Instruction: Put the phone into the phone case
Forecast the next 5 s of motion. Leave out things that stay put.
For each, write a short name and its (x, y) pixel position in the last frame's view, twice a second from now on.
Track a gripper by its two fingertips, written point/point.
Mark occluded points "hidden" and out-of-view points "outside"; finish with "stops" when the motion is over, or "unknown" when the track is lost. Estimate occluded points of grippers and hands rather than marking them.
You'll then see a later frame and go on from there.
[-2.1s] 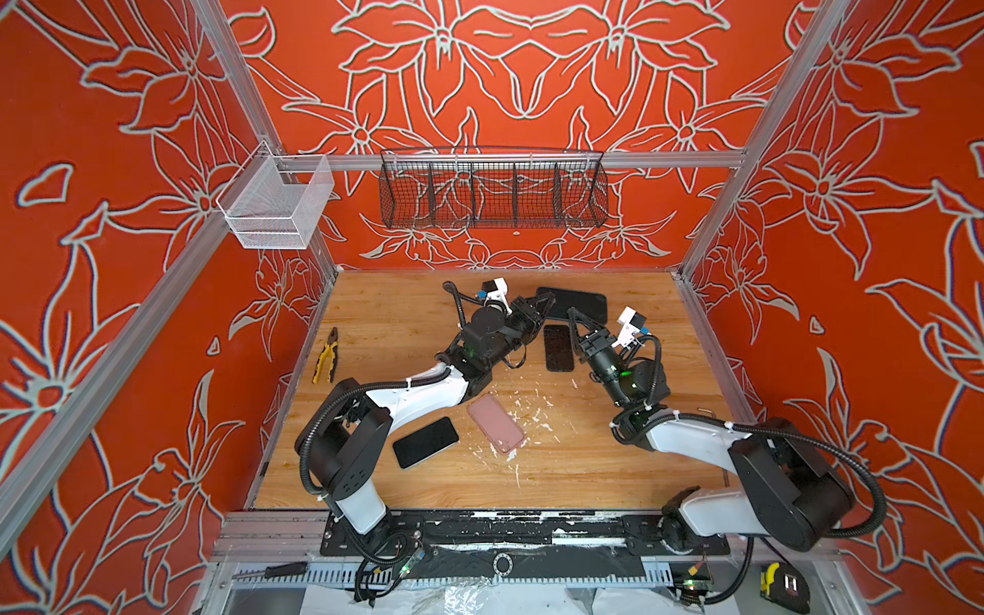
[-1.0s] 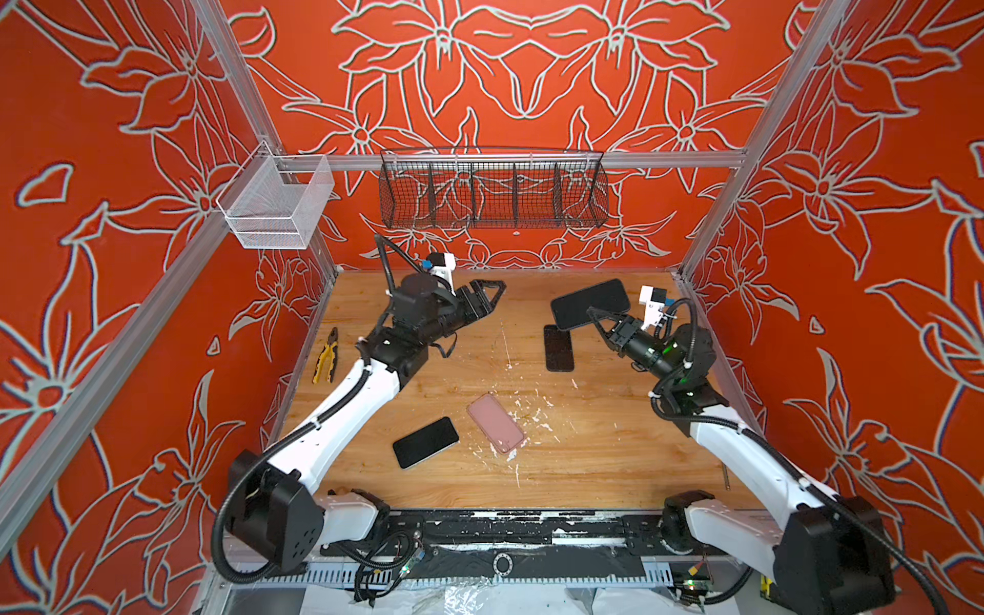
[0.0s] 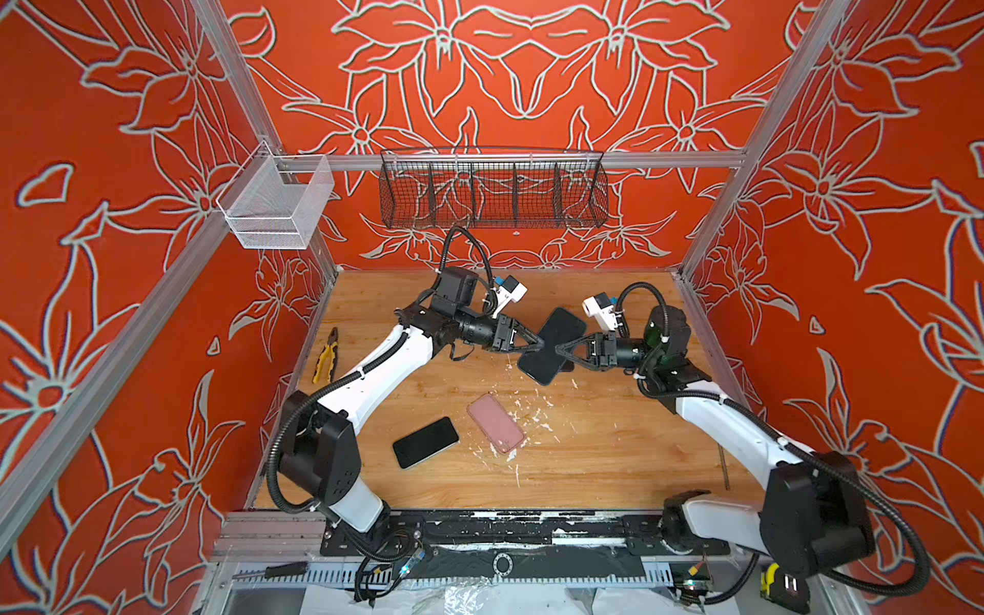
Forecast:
phone in black case: (552, 346) (546, 346) (529, 341) (516, 340) (518, 350) stops
robot's left gripper: (536, 346)/(542, 345) (544, 346)/(544, 346) (518, 338)/(520, 337) (512, 344)/(513, 343) (516, 348)/(517, 347) (510, 343)/(514, 341) (497, 347)/(508, 341) (448, 322)/(481, 309) (372, 426)/(410, 401) (382, 463)/(409, 429) (392, 462)/(415, 426)
robot's right gripper: (558, 350)/(557, 351) (558, 349)/(557, 350) (582, 340)/(590, 345) (589, 353)/(602, 359) (589, 356)/(601, 363) (589, 356)/(601, 363) (587, 354)/(598, 362) (565, 369)/(578, 374) (474, 400)/(491, 396) (443, 428)/(464, 421) (437, 431)/(458, 424)

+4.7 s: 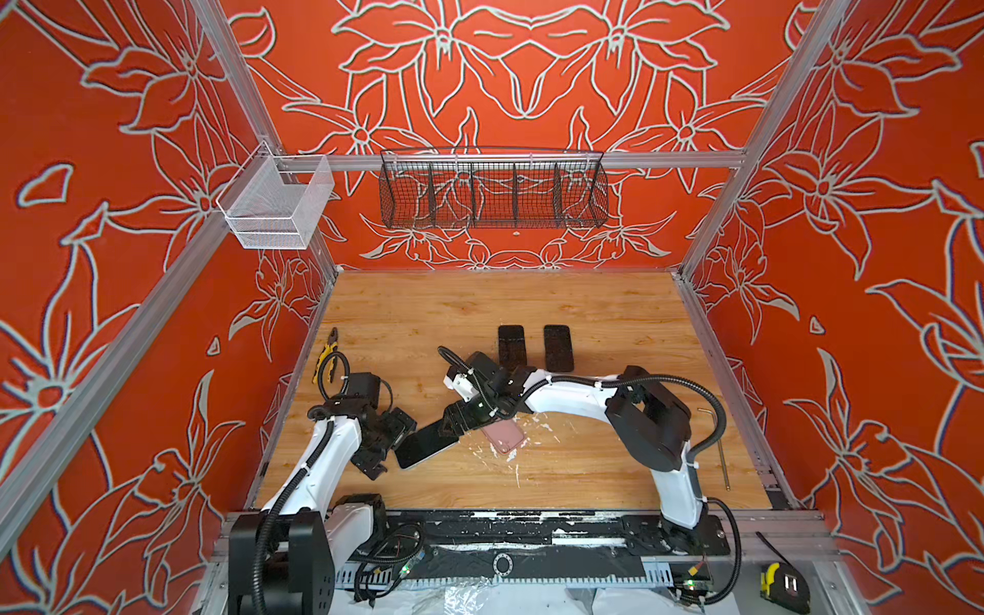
black phone with light edge: (426, 443) (426, 443) (428, 438) (429, 427) (427, 426) (426, 426) (420, 403) (460, 369) (509, 348) (533, 343) (538, 340)
robot's left gripper: (386, 466)/(412, 431) (394, 462)/(417, 426) (401, 454)/(421, 419) (416, 427)/(432, 398) (417, 426)/(426, 412) (418, 426)/(420, 423) (415, 402)/(416, 399) (441, 366)/(442, 364) (499, 344)/(501, 343) (522, 338)/(523, 336) (526, 338)/(527, 337)
robot's right gripper: (440, 431)/(461, 424) (434, 434)/(455, 427) (434, 430)/(454, 424) (433, 429)/(453, 424) (433, 430)/(452, 426) (434, 427)/(453, 424) (440, 409)/(458, 405) (517, 360)/(532, 361) (561, 350)/(567, 356) (560, 343)/(560, 348) (555, 332)/(553, 335)

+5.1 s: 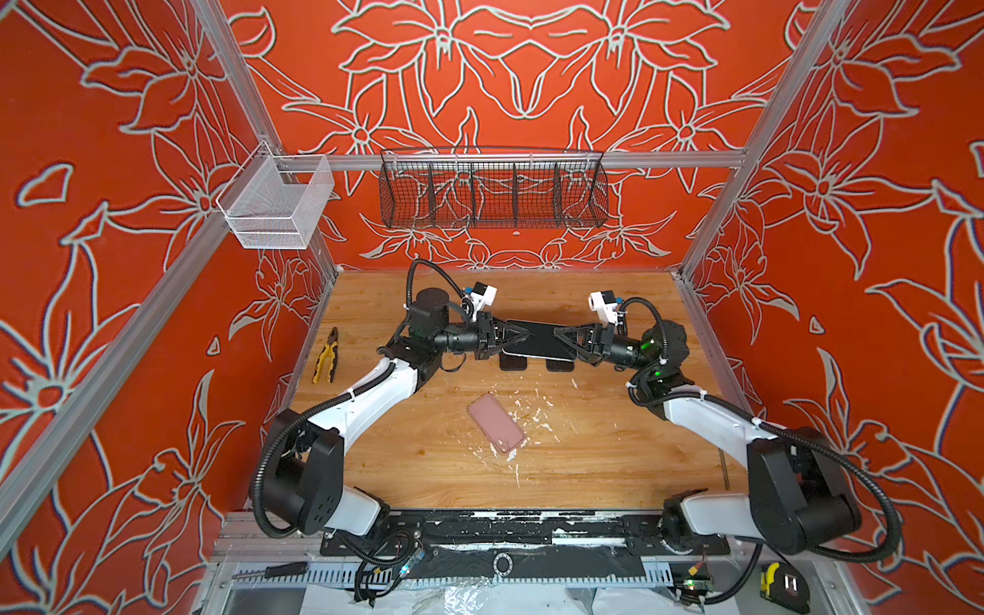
black phone with light edge: (540, 340) (541, 340) (540, 340) (541, 341) (549, 343) (557, 374) (561, 383) (564, 386) (572, 391) (586, 414) (587, 422)
pink phone case: (497, 423) (497, 423) (497, 423) (497, 423) (497, 423) (497, 423) (496, 424) (497, 420) (511, 378) (514, 389) (511, 409)
robot's left gripper: (526, 337)/(527, 336) (528, 334)/(529, 333) (527, 334)/(528, 333) (519, 340)/(527, 329) (463, 401)/(482, 384) (463, 452)/(483, 434) (478, 432)/(489, 423) (477, 429)/(478, 428) (497, 359)/(498, 359) (510, 370)/(511, 370) (508, 393)/(509, 396)
robot's right gripper: (556, 332)/(554, 335) (556, 335)/(554, 338) (552, 334)/(551, 336) (551, 335)/(550, 335) (560, 338)/(560, 338) (566, 369)/(567, 369) (571, 380)/(572, 380) (572, 381)/(572, 381) (579, 381)/(580, 382) (595, 408)/(596, 409) (596, 418)/(597, 418)

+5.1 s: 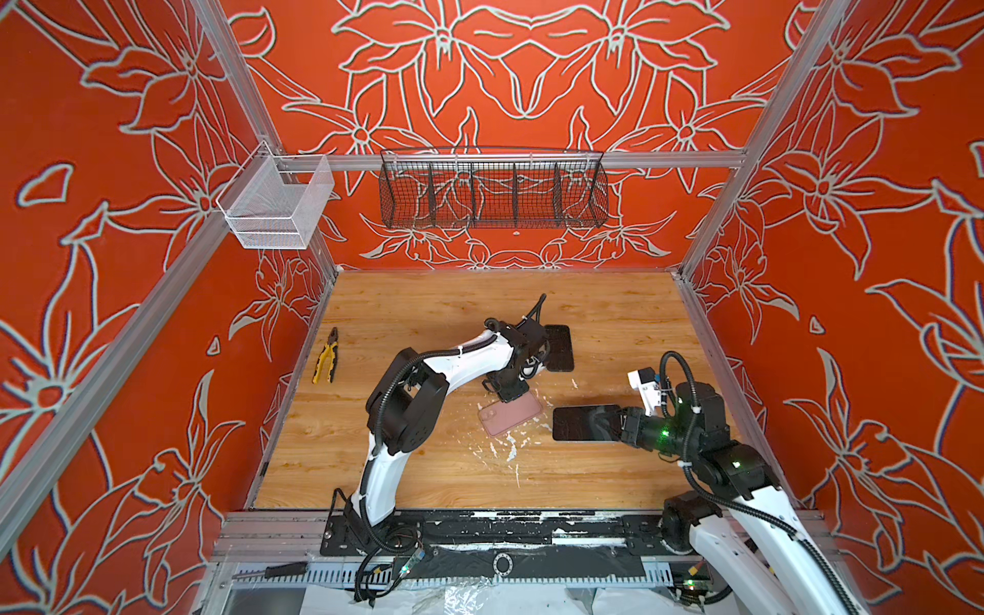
black phone with light edge: (587, 423) (583, 411) (580, 406) (579, 403) (579, 401) (573, 405) (557, 411) (538, 415) (525, 411) stops
robot's left gripper: (502, 387)/(509, 398) (462, 356)/(495, 359) (468, 431)/(490, 417) (483, 435)/(492, 428) (478, 427)/(479, 427) (487, 427)/(487, 427) (479, 425)/(492, 424) (464, 415)/(492, 399) (474, 428)/(497, 408) (477, 420)/(500, 401) (479, 422)/(502, 402)
robot's right gripper: (596, 417)/(597, 418) (593, 406)/(594, 407) (587, 396)/(588, 397) (587, 395)/(588, 396) (587, 394)/(588, 395) (581, 399)/(582, 399) (562, 404)/(564, 405) (541, 410)/(543, 410) (526, 405)/(528, 405) (524, 407)/(525, 408) (527, 412)/(529, 413)

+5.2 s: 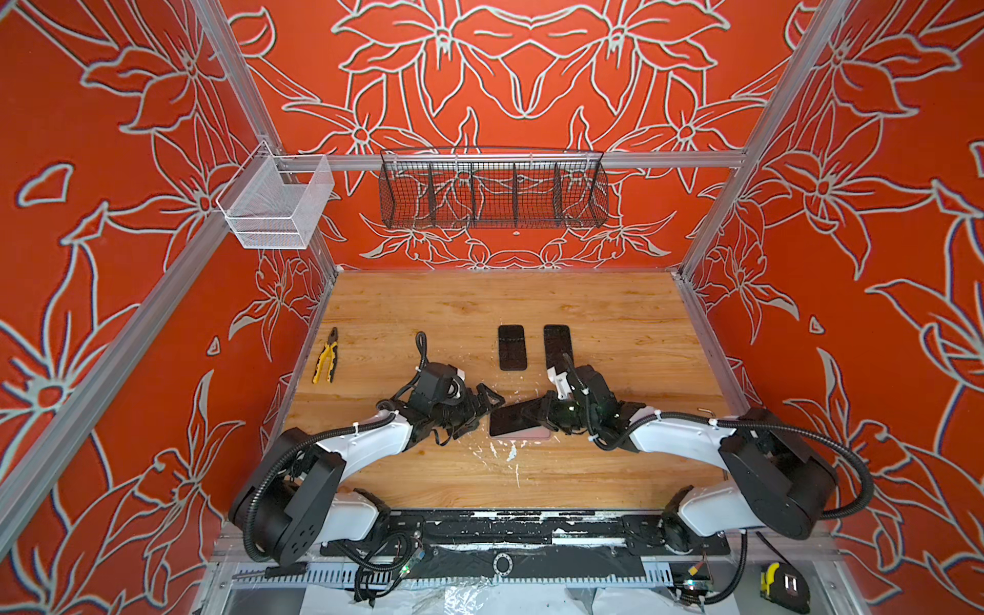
robot's right gripper: (524, 412)/(526, 413) (519, 413)/(521, 414) (516, 413)/(518, 414) (518, 419)/(529, 424) (522, 422)/(543, 425) (537, 422)/(552, 423) (532, 429)/(547, 429) (531, 429)/(546, 428) (532, 428)/(547, 428) (529, 427)/(546, 427) (534, 430)/(553, 430)

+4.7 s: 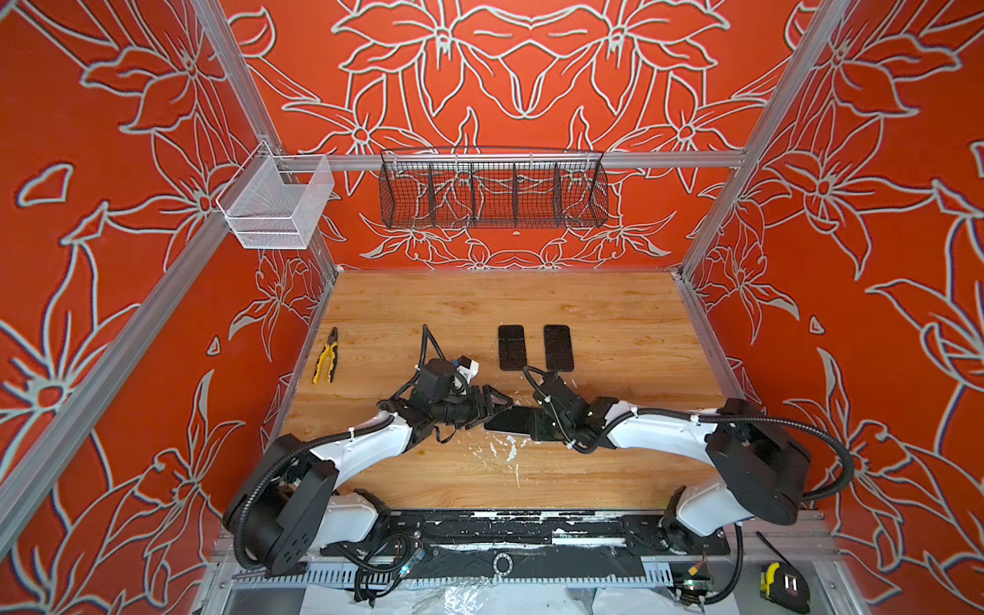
black phone with light edge: (514, 421) (514, 420) (513, 415) (513, 407) (512, 404) (509, 404) (504, 401) (501, 392) (509, 363) (518, 337) (520, 330)
pink phone case: (514, 423) (514, 421) (513, 417) (513, 409) (512, 406) (509, 406) (504, 402) (501, 394) (509, 365) (518, 338) (520, 331)
robot's left gripper: (495, 413)/(511, 404) (472, 415)/(499, 402) (483, 418)/(508, 406) (482, 412)/(504, 400) (490, 406)/(506, 398) (490, 411)/(501, 405) (491, 408)/(497, 405) (496, 401)/(498, 399) (507, 358)/(508, 357) (511, 336)/(512, 334) (514, 332)/(514, 329)
robot's right gripper: (528, 427)/(545, 427) (539, 425)/(558, 427) (528, 418)/(543, 421) (525, 405)/(538, 409) (519, 407)/(532, 411) (518, 408)/(528, 411) (518, 407)/(525, 410) (519, 409)/(529, 413) (555, 371)/(567, 376) (556, 348)/(562, 358) (555, 335)/(556, 345)

